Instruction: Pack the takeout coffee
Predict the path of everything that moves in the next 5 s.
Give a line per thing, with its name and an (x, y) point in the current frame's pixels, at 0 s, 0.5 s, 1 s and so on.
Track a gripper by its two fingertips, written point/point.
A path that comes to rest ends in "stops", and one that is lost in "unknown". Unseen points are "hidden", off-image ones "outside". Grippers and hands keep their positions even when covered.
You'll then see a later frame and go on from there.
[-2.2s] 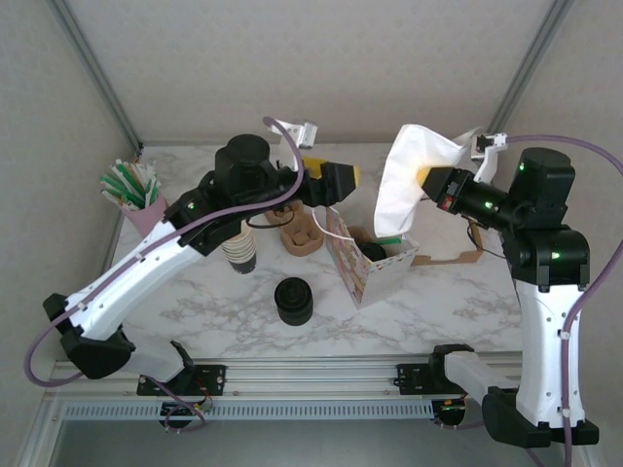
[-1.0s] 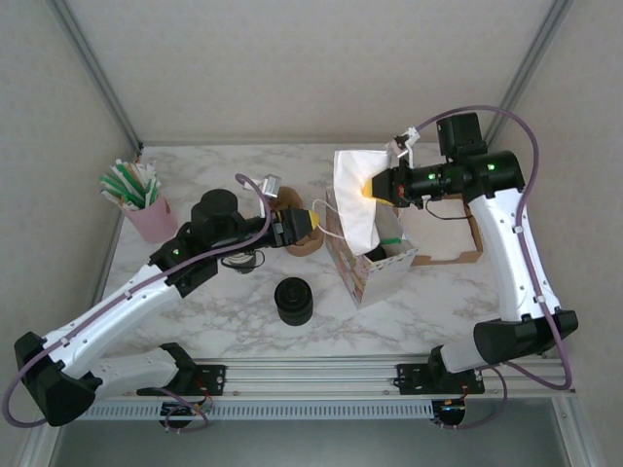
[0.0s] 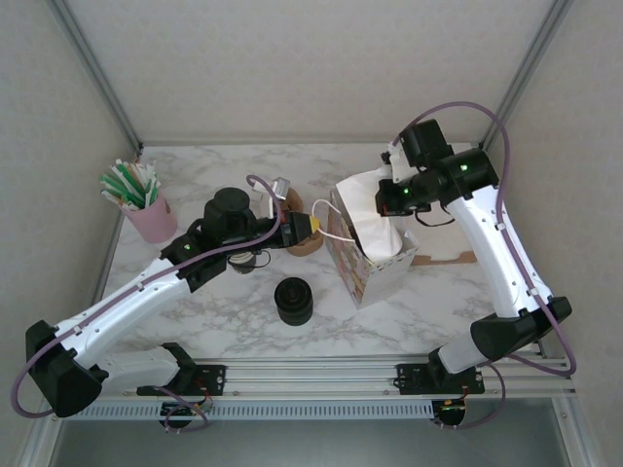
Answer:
white paper napkin: (372, 211) (372, 218) (370, 225) (370, 229) (370, 228) (370, 225) (369, 222) (369, 218) (365, 212) stops
robot's left gripper: (316, 222)/(317, 222) (316, 222)/(316, 222) (317, 222)/(317, 222) (317, 223)/(317, 222) (318, 222)/(318, 222) (317, 222)/(318, 222) (317, 221)/(318, 221) (317, 211)/(318, 211) (316, 195)/(319, 194) (298, 194)/(316, 192) (270, 188)/(294, 187)
robot's right gripper: (381, 207)/(381, 207) (378, 213)/(379, 213) (371, 223)/(371, 223) (366, 226)/(367, 226) (363, 226)/(367, 225) (362, 218)/(373, 216) (359, 198)/(371, 198) (355, 198)/(368, 197) (366, 185)/(384, 184) (358, 199)/(380, 197) (355, 220)/(385, 213)

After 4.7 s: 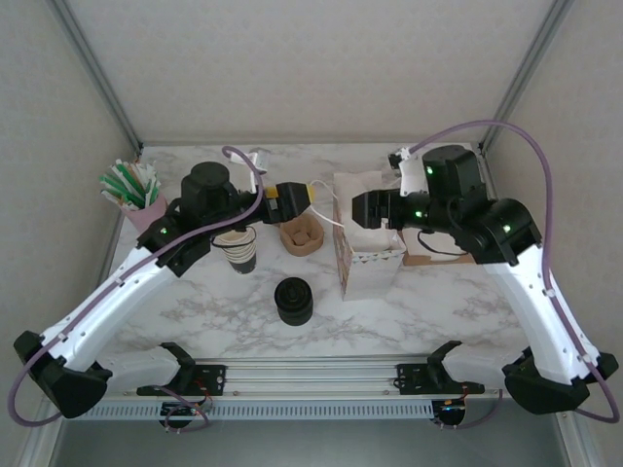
robot's left gripper: (287, 191)/(311, 190) (250, 190)/(276, 189) (187, 205)/(217, 192) (168, 197)/(203, 177) (139, 220)/(170, 194) (143, 252)/(169, 225) (154, 262)/(180, 239) (152, 251)/(184, 236) (159, 244)/(193, 234) (166, 230)/(199, 222) (166, 228)/(199, 220)
robot's right gripper: (353, 206)/(380, 203) (361, 230)/(391, 221) (384, 228)/(420, 219) (394, 190)/(434, 191) (461, 178)/(490, 203) (469, 205)/(492, 232) (453, 222)/(480, 242) (437, 237)/(469, 250) (427, 238)/(460, 248) (422, 229)/(455, 237) (413, 232)/(445, 237)

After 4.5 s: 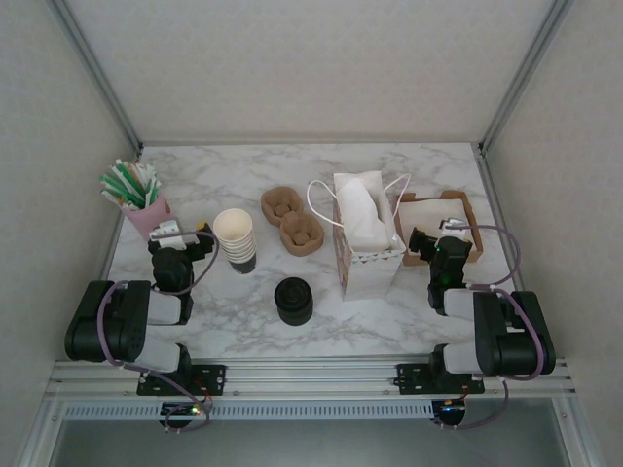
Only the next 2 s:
robot's right gripper: (422, 229)/(455, 237) (413, 232)/(445, 237) (412, 222)/(444, 226) (408, 225)/(440, 228) (408, 225)/(440, 228)

